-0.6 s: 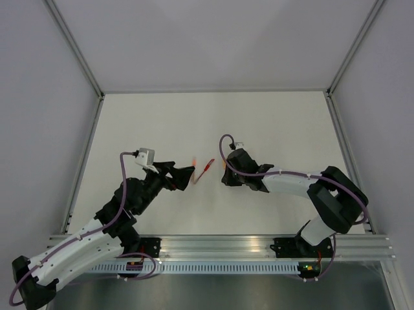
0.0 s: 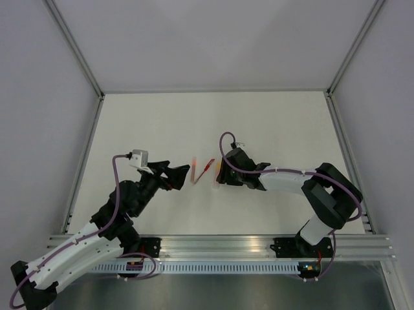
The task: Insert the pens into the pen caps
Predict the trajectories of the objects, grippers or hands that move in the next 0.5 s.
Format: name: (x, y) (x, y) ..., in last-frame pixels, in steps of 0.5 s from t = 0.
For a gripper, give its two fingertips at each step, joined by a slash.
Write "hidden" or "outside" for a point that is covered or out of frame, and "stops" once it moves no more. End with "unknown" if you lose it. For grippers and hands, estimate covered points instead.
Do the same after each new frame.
robot's right gripper: (218, 179)/(228, 180) (226, 157)/(246, 156)

